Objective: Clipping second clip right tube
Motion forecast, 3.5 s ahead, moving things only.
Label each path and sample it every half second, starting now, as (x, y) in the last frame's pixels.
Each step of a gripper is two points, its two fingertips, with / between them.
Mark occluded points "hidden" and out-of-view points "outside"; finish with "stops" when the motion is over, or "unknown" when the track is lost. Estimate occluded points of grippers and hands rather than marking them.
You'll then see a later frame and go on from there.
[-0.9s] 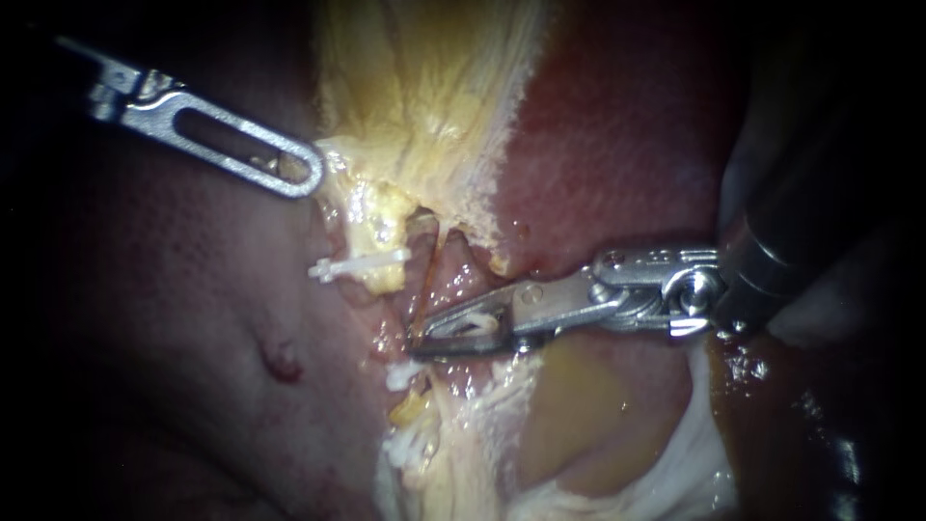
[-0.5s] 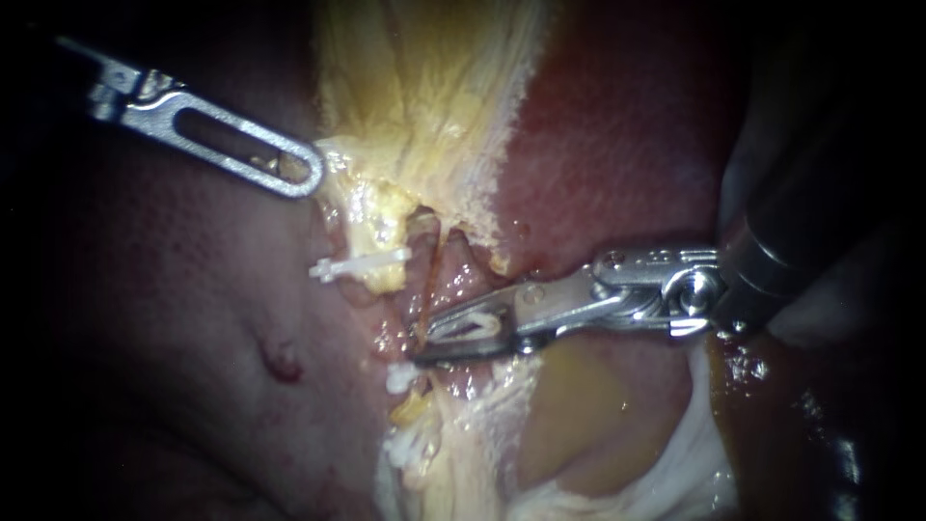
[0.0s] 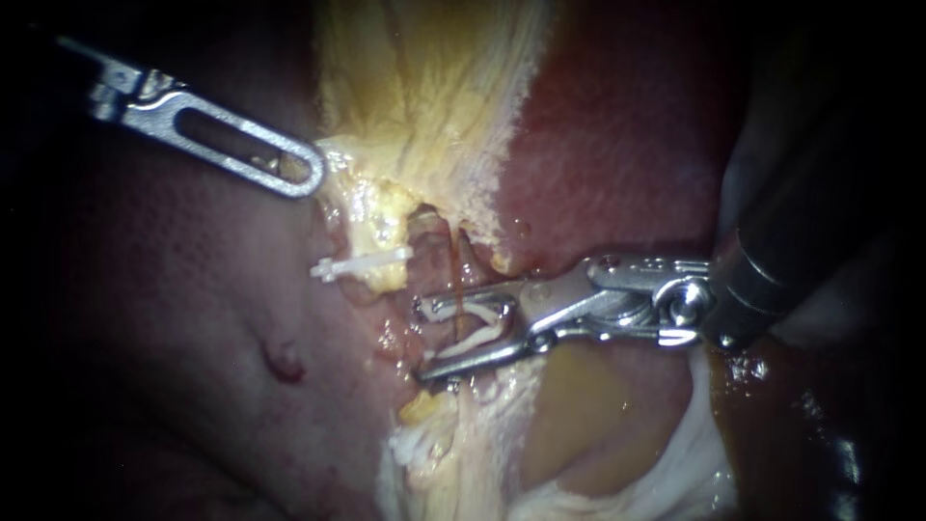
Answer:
white surgical clip: (462, 329) (466, 331) (459, 334) (464, 354) (469, 374) (470, 374) (469, 370) (469, 366)
right gripper: (417, 305)/(417, 376) (425, 308)/(421, 381) (409, 317)/(417, 376) (413, 334)/(423, 397) (416, 351)/(429, 418) (415, 360)/(427, 414) (412, 367)/(424, 404) (410, 373)/(420, 394)

